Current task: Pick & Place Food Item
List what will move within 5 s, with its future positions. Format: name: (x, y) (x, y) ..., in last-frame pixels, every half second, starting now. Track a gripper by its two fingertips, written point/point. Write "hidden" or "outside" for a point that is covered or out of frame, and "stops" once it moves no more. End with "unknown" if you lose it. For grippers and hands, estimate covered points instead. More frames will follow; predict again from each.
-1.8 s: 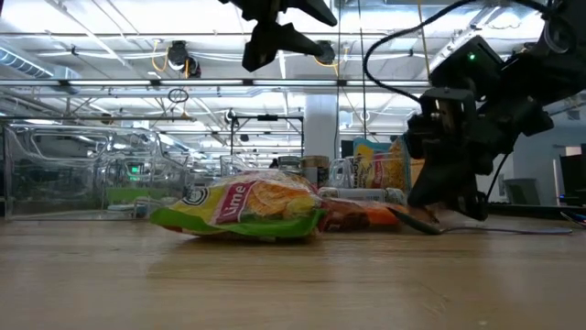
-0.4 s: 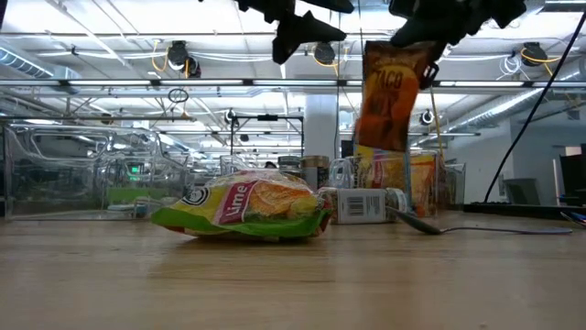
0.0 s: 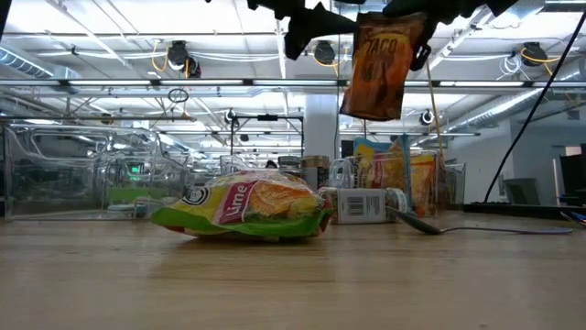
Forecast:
orange taco mix packet: (381, 67) (371, 57) (367, 55) (338, 44) (309, 32) (275, 74) (246, 112) (236, 132) (241, 151) (245, 170) (250, 172)
robot's left gripper: (358, 30)/(364, 3) (358, 27)/(361, 7) (359, 10)/(359, 9) outside outside (272, 47)/(272, 47) (249, 85)/(249, 85) (243, 101)/(243, 101) (252, 125)/(252, 125) (247, 142)/(247, 142) (246, 141)/(246, 141)
robot's right gripper: (384, 16)/(384, 16) (370, 8)/(370, 8) (363, 5)/(363, 5) outside/(350, 5) outside/(355, 8) outside/(354, 11) (358, 14)/(356, 38) (356, 31)/(354, 54) (354, 41)/(354, 62) (354, 47)/(355, 68) (354, 51)/(356, 72)

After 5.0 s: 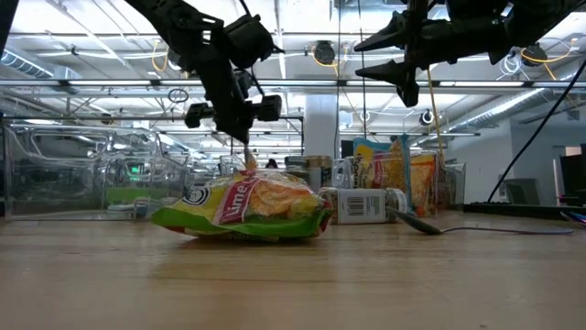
orange taco mix packet: (250, 171) (264, 171) (254, 173) (250, 178) stops
robot's left gripper: (248, 140)/(248, 140) (268, 140)/(268, 140) (261, 142)/(261, 142) (255, 149)/(255, 149) (253, 154)/(253, 154) (255, 151)/(255, 151) (254, 152)/(254, 152) (255, 153)/(256, 153) (251, 149)/(260, 149) (255, 101)/(263, 97) (296, 26)/(298, 10)
robot's right gripper: (354, 51)/(356, 72) (354, 51)/(356, 73) (354, 51)/(356, 72) (351, 61)/(353, 81) (350, 64)/(353, 84) (350, 65)/(353, 85) (350, 66)/(353, 86) (350, 66)/(353, 86) (350, 66)/(353, 86) (349, 62)/(352, 82) (350, 56)/(351, 76)

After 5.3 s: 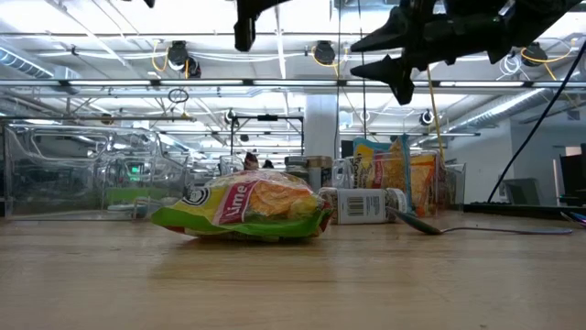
iridescent purple spoon: (579, 220) (579, 220) (579, 220) (579, 220) (579, 220) (579, 220) (579, 220) (580, 220) (584, 221) hidden (551, 172)
robot's left gripper: outside (323, 1)/outside (331, 3)/outside (328, 29)/(334, 6) (326, 37)/(332, 14) (326, 46)/(331, 24) (325, 50)/(328, 28) (323, 47)/(325, 25) (322, 52)/(324, 31) (322, 52)/(324, 31) (321, 58)/(323, 37)
robot's right gripper: (351, 52)/(351, 72) (363, 25)/(356, 51) outside/(360, 15) (465, 109)/(452, 134) (537, 142)/(526, 158) (563, 174)/(558, 184) (572, 195)/(570, 200) (573, 207)/(570, 211) (583, 215)/(580, 219) outside (509, 164)/(509, 164)

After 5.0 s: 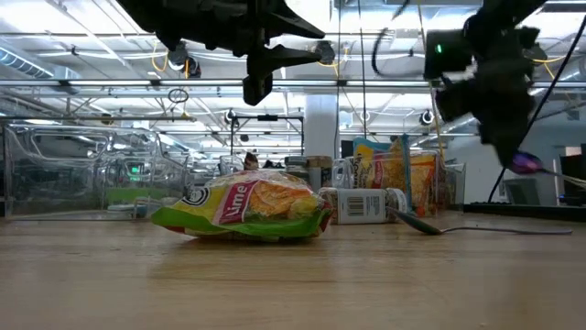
iridescent purple spoon: (551, 172) (434, 96) (338, 34) (328, 29) (324, 31) (323, 30) (297, 17) (236, 6) (162, 27) (141, 73) (137, 112)
robot's left gripper: (321, 58)/(323, 37) (329, 33)/(330, 12) (330, 33)/(332, 13) (328, 42)/(331, 22) (329, 39)/(331, 20) (329, 36)/(329, 35) (323, 21)/(323, 21) (246, 7)/(246, 7) (155, 26)/(155, 26) (143, 76)/(143, 76) (145, 106)/(145, 106)
robot's right gripper: (509, 164)/(509, 164) (367, 53)/(367, 53) (344, 46)/(344, 46) (339, 40)/(339, 40) (337, 44)/(337, 44) (331, 30)/(331, 33) (335, 22)/(336, 41) (344, 15)/(345, 34) (344, 17)/(346, 36) (346, 41)/(349, 60) (344, 27)/(345, 47)

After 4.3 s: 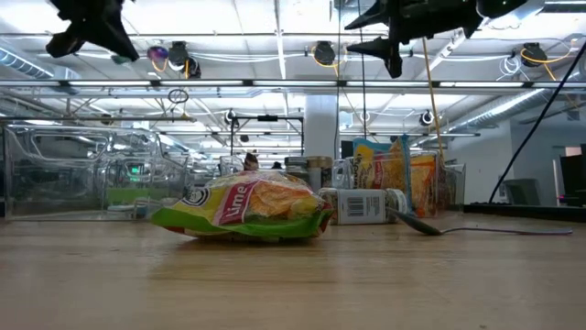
iridescent purple spoon: (142, 57) (138, 96) (135, 136) (143, 161) (141, 180) (151, 190) (155, 193) (150, 195) (146, 204) stops
clear plastic bin: (96, 172) (96, 172) (96, 172) (96, 172) (108, 173) (130, 173) (141, 170) (130, 164) (127, 172) stops
robot's left gripper: (142, 59)/(142, 59) (145, 95)/(145, 95) (135, 138)/(135, 138) (140, 160)/(140, 160) (135, 179)/(135, 179) (148, 198)/(148, 197) (146, 199)/(148, 198) (139, 198)/(157, 190) (179, 136)/(192, 120) (220, 57)/(227, 38) (246, 99)/(254, 87)
robot's right gripper: (345, 29)/(347, 47) (345, 37)/(347, 56) (344, 20)/(344, 41) (344, 20)/(344, 41) (344, 21)/(344, 41) (344, 21)/(344, 42) (344, 21)/(344, 42) (345, 21)/(344, 42) (345, 22)/(344, 43) (337, 35)/(334, 56) (336, 41)/(336, 60)

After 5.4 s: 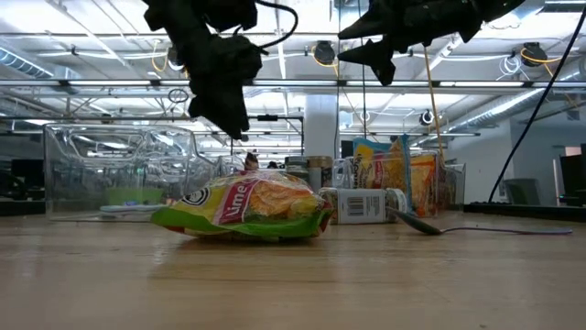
iridescent purple spoon: (146, 204) (146, 204) (126, 204) stops
clear plastic bin: (127, 172) (127, 172) (107, 171) stops
robot's left gripper: (243, 138)/(250, 129) (222, 165)/(228, 160) (198, 171)/(200, 169) (236, 135)/(242, 129) (294, 29)/(300, 8) (310, 9)/outside (306, 16)/outside stops
robot's right gripper: (339, 38)/(338, 57) (339, 38)/(339, 57) (341, 43)/(341, 62) (341, 43)/(341, 62) (341, 42)/(341, 61) (352, 38)/(348, 58) (393, 133)/(384, 142) (390, 144)/(378, 156) (393, 182)/(377, 186) (393, 189)/(376, 189) (409, 209)/(387, 207)

